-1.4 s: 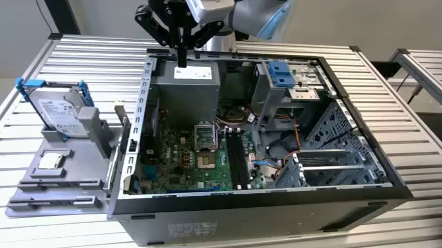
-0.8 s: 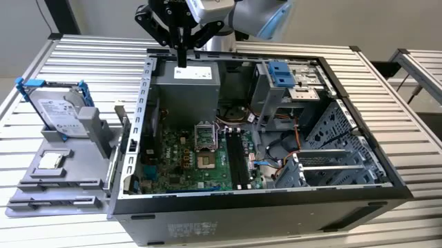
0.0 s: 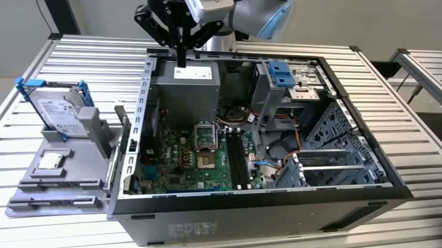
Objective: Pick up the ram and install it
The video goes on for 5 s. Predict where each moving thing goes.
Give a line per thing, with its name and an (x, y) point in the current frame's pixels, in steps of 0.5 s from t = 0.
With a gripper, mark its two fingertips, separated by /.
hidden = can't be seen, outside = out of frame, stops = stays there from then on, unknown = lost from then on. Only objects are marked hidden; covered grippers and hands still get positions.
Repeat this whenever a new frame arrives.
black robot gripper: (180, 67)/(184, 67) (175, 67)/(179, 67) (170, 67)/(174, 67) (164, 67)/(168, 67) (156, 67)/(160, 67) (148, 66)/(153, 66) (140, 66)/(145, 66) (132, 66)/(137, 66) (122, 66)/(126, 66) (111, 66)/(116, 66) (100, 66)/(105, 66)

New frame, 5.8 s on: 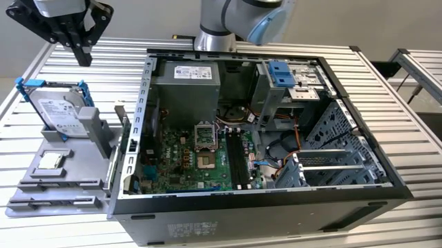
black robot gripper: (82, 66)/(87, 66) (71, 66)/(76, 66) (61, 65)/(66, 65) (51, 65)/(56, 65) (41, 65)/(45, 65) (32, 65)/(37, 65) (31, 66)/(36, 66) (26, 73)/(30, 73) (19, 80)/(24, 80) (12, 88)/(18, 88) (4, 96)/(10, 96)

